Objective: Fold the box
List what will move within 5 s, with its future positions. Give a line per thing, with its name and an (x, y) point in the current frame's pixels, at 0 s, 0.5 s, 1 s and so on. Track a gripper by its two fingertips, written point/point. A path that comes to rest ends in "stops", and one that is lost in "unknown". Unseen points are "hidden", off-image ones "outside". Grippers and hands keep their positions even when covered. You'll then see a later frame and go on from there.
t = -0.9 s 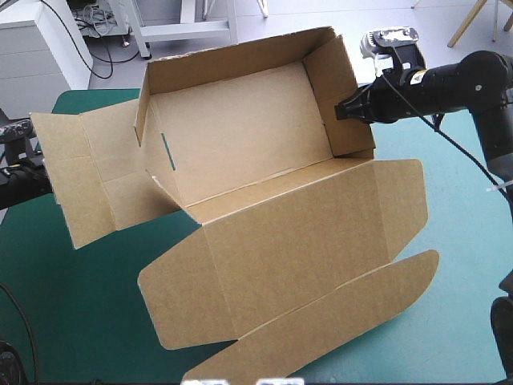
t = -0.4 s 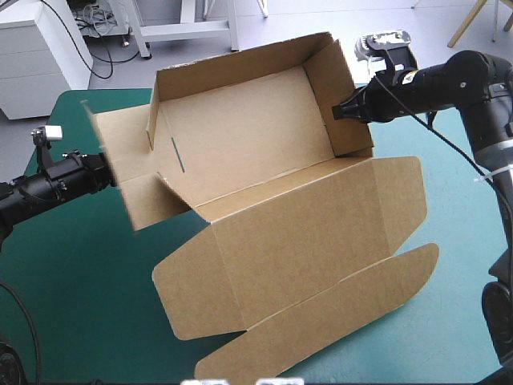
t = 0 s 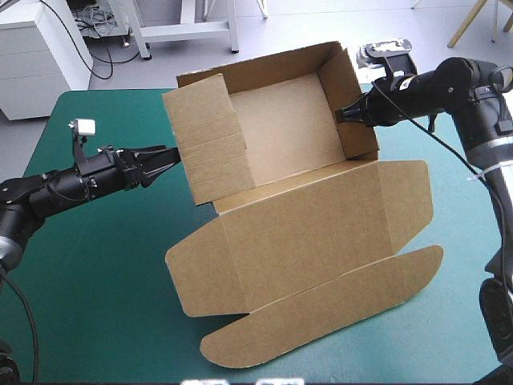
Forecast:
brown cardboard box: (292, 201) (294, 200) (290, 199) (268, 196) (268, 199) (274, 218) (281, 236) (286, 251) stops
left gripper: (184, 156)/(183, 152) (204, 161)/(203, 156) (217, 162)/(216, 157) (201, 149)/(198, 143) (196, 148)/(185, 143) (207, 158)/(197, 154) (218, 168)/(210, 166) (228, 175)/(219, 174) (231, 173)/(214, 170) (234, 171)/(209, 165) (230, 158)/(198, 150)
right gripper: (342, 116)/(350, 115) (341, 116)/(349, 114) (335, 116)/(343, 114) (311, 119)/(319, 118) (310, 125)/(318, 123) (322, 142)/(330, 142) (334, 160)/(341, 160) (342, 174)/(351, 174) (335, 173)/(355, 171) (328, 172)/(358, 169) (327, 168)/(364, 163)

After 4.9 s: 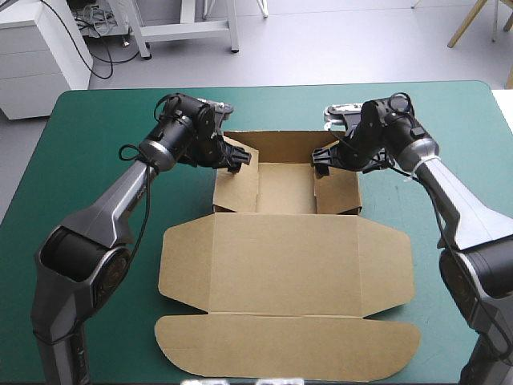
brown cardboard box: (286, 251) (286, 251) (286, 251) (286, 251) (287, 251) (313, 240) (412, 205) (450, 209) stops
left gripper: (236, 169)/(205, 162) (207, 117)/(174, 111) (156, 174)/(130, 148) (121, 279)/(106, 239) (118, 300)/(107, 257) (116, 319)/(107, 274) (113, 325)/(103, 282) (112, 325)/(101, 280) (108, 322)/(95, 277) (110, 321)/(95, 274) (120, 329)/(105, 278)
right gripper: (322, 172)/(361, 167) (345, 157)/(376, 150) (344, 171)/(375, 165) (329, 175)/(363, 171) (335, 174)/(354, 172) (368, 163)/(375, 163) (478, 132)/(483, 133) (511, 145)/(511, 147) (510, 140)/(511, 147) (467, 137)/(485, 131) (412, 184)/(444, 156)

